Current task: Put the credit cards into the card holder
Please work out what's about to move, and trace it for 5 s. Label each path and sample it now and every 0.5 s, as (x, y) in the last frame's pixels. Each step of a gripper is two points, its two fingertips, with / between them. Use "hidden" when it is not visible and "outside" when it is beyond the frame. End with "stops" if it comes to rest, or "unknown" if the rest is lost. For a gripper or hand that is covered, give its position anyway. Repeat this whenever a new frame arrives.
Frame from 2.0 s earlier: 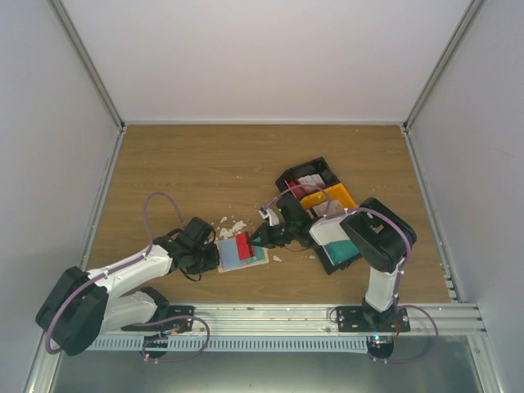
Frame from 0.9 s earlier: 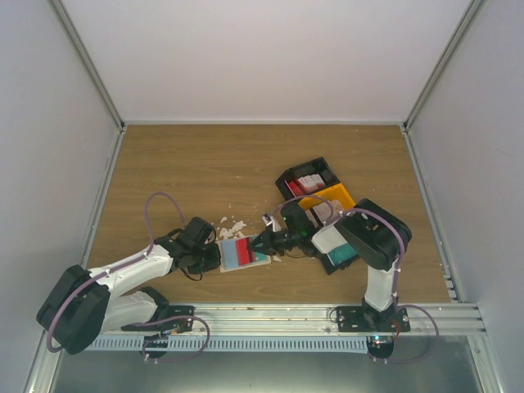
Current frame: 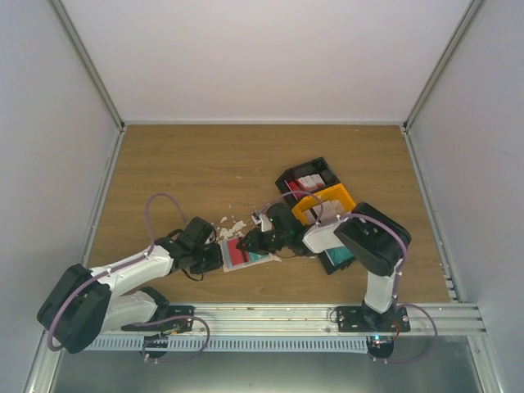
beige card holder: (246, 251) (249, 251) (250, 251) (249, 249) (249, 249) (250, 244) (254, 237) stops
robot's left gripper: (221, 263)/(222, 263) (224, 263)/(226, 262) (225, 263)/(227, 262) (216, 264)/(231, 258) (226, 262)/(239, 255) (232, 257)/(244, 251) (244, 238)/(255, 234) (260, 237)/(266, 235) (265, 235)/(268, 235) (259, 234)/(264, 233) (239, 241)/(253, 236)
robot's right gripper: (237, 246)/(242, 248) (241, 244)/(251, 244) (239, 245)/(250, 244) (264, 234)/(278, 231) (264, 246)/(276, 244) (264, 240)/(274, 239) (263, 240)/(272, 239) (272, 238)/(283, 238) (270, 235)/(279, 234) (267, 241)/(272, 240) (266, 240)/(271, 239)

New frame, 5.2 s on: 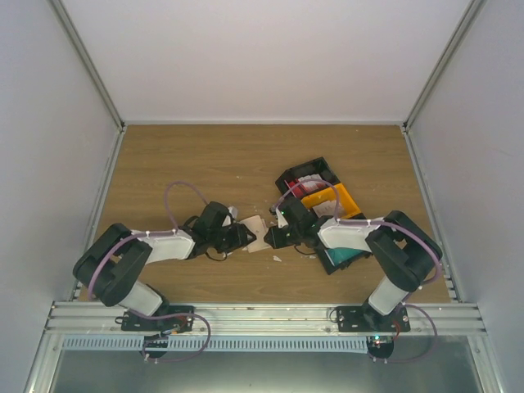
beige card holder: (255, 233) (258, 230) (261, 230) (264, 225) (262, 227) (259, 223) (257, 229) (254, 242) (254, 247) stops
robot's left gripper: (244, 242)/(255, 237) (251, 237)/(257, 234) (257, 236)/(259, 235) (258, 229)/(260, 229) (256, 230)/(258, 230) (254, 228)/(256, 228) (252, 234)/(254, 233) (248, 246)/(250, 245) (249, 252)/(252, 252) stops
robot's right gripper: (265, 240)/(269, 239) (265, 238)/(268, 238) (267, 238)/(273, 237) (280, 228)/(289, 224) (274, 236)/(283, 230) (275, 227)/(284, 223) (284, 220)/(296, 220) (278, 226)/(290, 225) (269, 240)/(279, 239) (261, 245)/(272, 243) (269, 247)/(272, 247)

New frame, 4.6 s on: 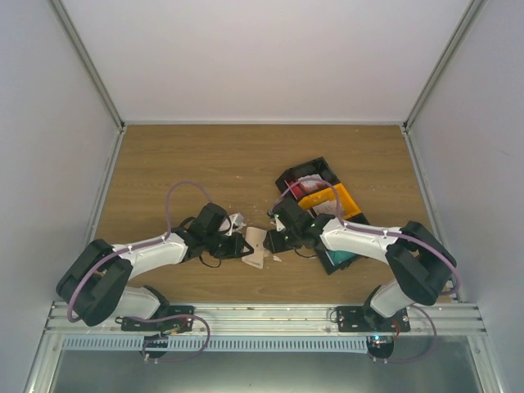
robot's left gripper: (250, 251)/(252, 251) (249, 251)/(252, 251) (249, 251)/(252, 251) (238, 255)/(249, 254) (241, 255)/(247, 254) (241, 250)/(248, 249) stops
robot's right gripper: (264, 245)/(271, 244) (269, 248)/(272, 248) (272, 249)/(273, 249) (268, 239)/(269, 239) (259, 239)/(260, 239) (257, 239)/(257, 239) (255, 239)/(256, 239) (254, 237)/(255, 237) stops

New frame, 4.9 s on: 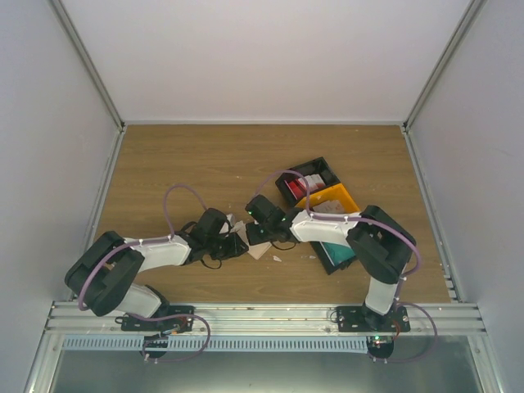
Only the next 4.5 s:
robot's left gripper: (242, 250)/(248, 248) (243, 250)/(247, 248) (243, 250)/(248, 248) (244, 250)/(248, 248) (244, 250)/(248, 248) (239, 243)/(248, 240) (248, 241)/(252, 240) (248, 238)/(256, 235) (215, 206)/(239, 204) (163, 196)/(191, 199)
robot's right gripper: (251, 235)/(251, 235) (251, 236)/(251, 236) (251, 237)/(252, 237) (251, 239)/(251, 239) (251, 238)/(251, 238) (265, 227)/(275, 225) (271, 247)/(278, 246) (270, 247)/(277, 246) (299, 216)/(325, 215) (359, 199)/(391, 203)

